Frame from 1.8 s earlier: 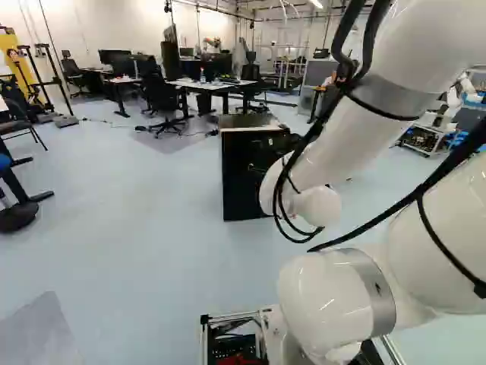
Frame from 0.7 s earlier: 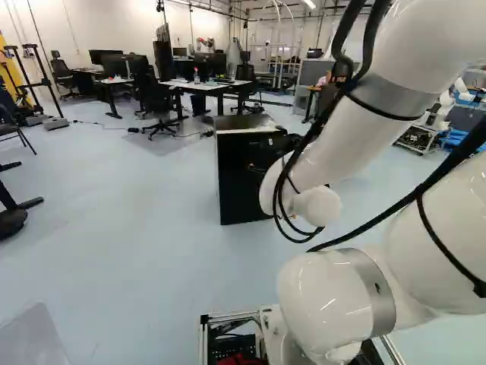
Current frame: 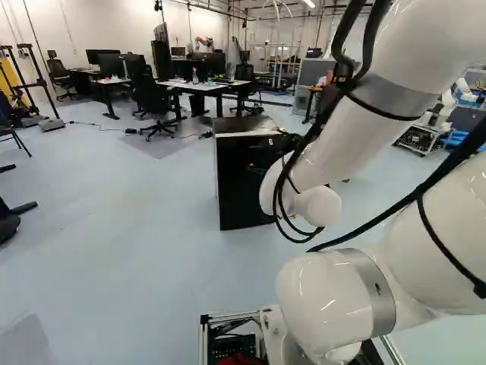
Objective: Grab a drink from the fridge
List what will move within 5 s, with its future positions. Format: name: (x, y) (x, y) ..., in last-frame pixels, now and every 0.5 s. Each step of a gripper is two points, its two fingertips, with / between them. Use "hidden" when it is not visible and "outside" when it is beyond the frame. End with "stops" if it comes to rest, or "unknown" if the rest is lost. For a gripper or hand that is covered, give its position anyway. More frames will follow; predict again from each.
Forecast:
black mini fridge door: (251, 182) (253, 185) (256, 188) (259, 191) (264, 194) (270, 196) (276, 197) stops
robot's right gripper: (251, 166)/(284, 165) (251, 166)/(284, 165) (251, 166)/(284, 165) (251, 166)/(284, 165) (251, 166)/(284, 165) (251, 166)/(284, 165) (251, 166)/(284, 165) (251, 166)/(284, 165) (250, 160)/(283, 162) (248, 153)/(281, 157) (247, 150)/(280, 157)

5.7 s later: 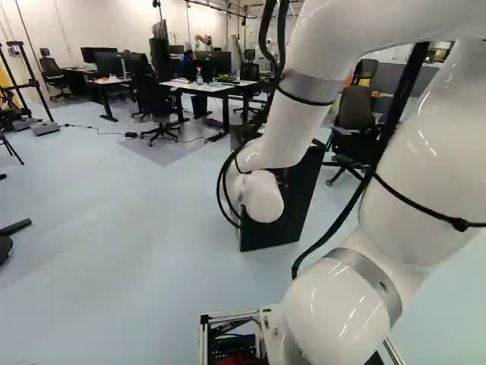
robot's right gripper: (243, 156)/(275, 163) (238, 162)/(270, 168) (234, 166)/(264, 173) (230, 163)/(259, 171) (230, 159)/(257, 169) (236, 155)/(260, 168) (239, 154)/(261, 169) (242, 156)/(263, 172) stops

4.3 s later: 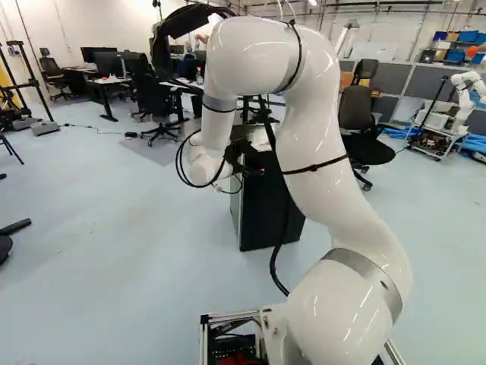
black mini fridge door: (277, 198) (277, 198) (277, 198) (279, 202) (279, 202) (279, 202) (278, 200) (278, 200) (278, 201) (280, 204) (283, 208)
robot's right gripper: (242, 155)/(262, 171) (244, 155)/(264, 172) (246, 156)/(266, 173) (247, 160)/(268, 177) (247, 164)/(269, 181) (246, 163)/(267, 180) (244, 160)/(264, 177) (248, 159)/(267, 177) (253, 160)/(271, 178) (256, 164)/(276, 183) (261, 171)/(282, 191)

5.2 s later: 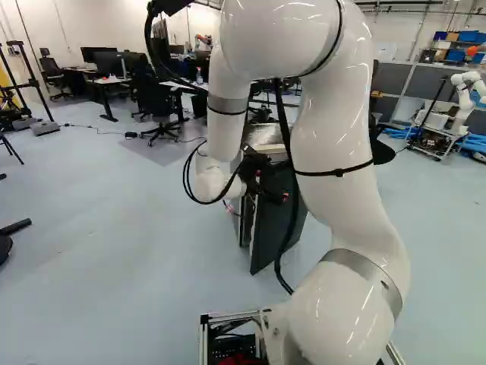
black mini fridge door: (284, 210) (290, 216) (296, 222) (304, 227) (311, 229) (317, 230) (321, 230) (326, 230) (330, 230) (336, 228) (343, 224)
robot's right gripper: (264, 175)/(286, 196) (276, 181)/(300, 203) (290, 185)/(316, 209) (305, 193)/(331, 221) (323, 200)/(348, 231) (336, 200)/(354, 235) (347, 200)/(359, 235) (357, 199)/(363, 233) (366, 199)/(367, 232) (373, 201)/(369, 232) (381, 201)/(373, 231)

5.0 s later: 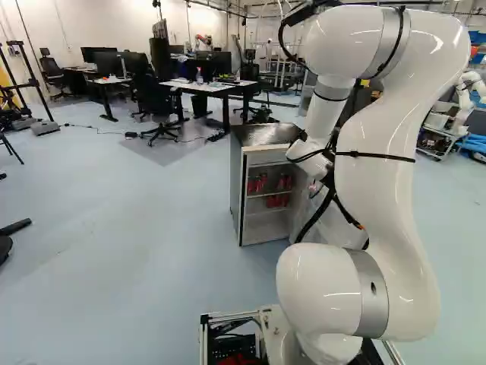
black mini fridge door: (342, 224) (349, 219) (355, 213) stops
robot's right gripper: (380, 201)/(373, 231) (389, 198)/(380, 227) (397, 191)/(390, 220) (395, 186)/(392, 216) (389, 186)/(394, 217) (375, 177)/(394, 208) (360, 170)/(387, 197) (344, 162)/(375, 184) (326, 155)/(358, 171) (306, 157)/(337, 168) (288, 162)/(317, 168)

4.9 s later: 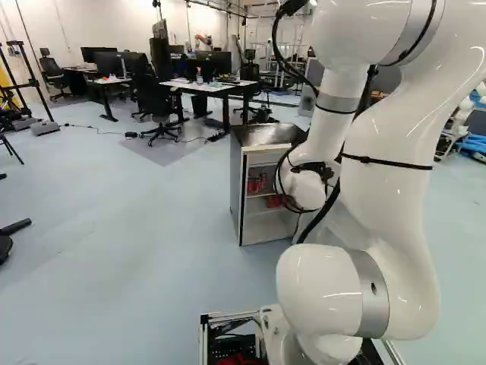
robot's right gripper: (291, 161)/(321, 167) (276, 168)/(305, 171) (270, 177)/(298, 179) (269, 182)/(295, 183) (267, 186)/(293, 188) (267, 188)/(291, 190) (267, 186)/(291, 188) (267, 185)/(290, 187) (269, 186)/(291, 189) stops

